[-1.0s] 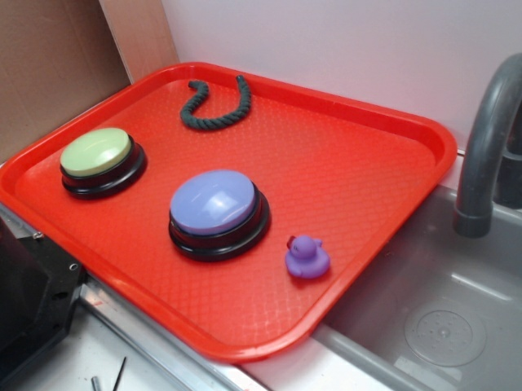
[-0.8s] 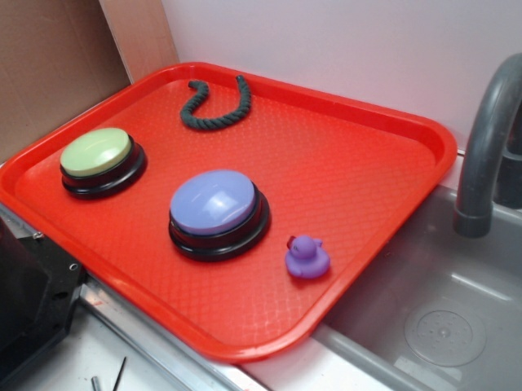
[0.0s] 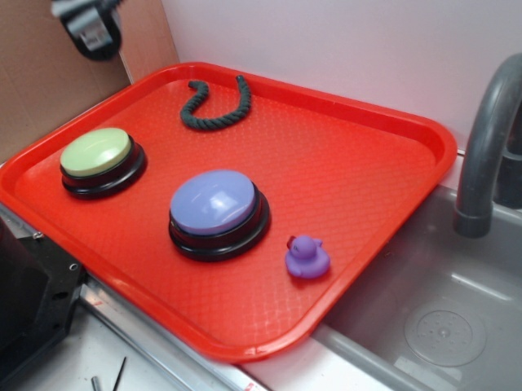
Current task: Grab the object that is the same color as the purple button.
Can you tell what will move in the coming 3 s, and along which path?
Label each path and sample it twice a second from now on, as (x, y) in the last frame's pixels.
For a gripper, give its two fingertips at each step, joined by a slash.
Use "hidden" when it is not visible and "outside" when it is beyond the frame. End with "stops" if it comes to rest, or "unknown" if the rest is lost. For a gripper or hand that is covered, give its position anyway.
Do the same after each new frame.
purple rubber duck: (308, 257) (308, 257) (308, 257) (308, 257) (310, 253) (302, 231) (281, 163)
robot's right gripper: (121, 12)/(121, 47) (228, 76)/(189, 137) (293, 158)/(243, 211) (332, 226)/(283, 275) (340, 256)/(298, 300) (336, 256)/(306, 291) (294, 150)/(289, 184)

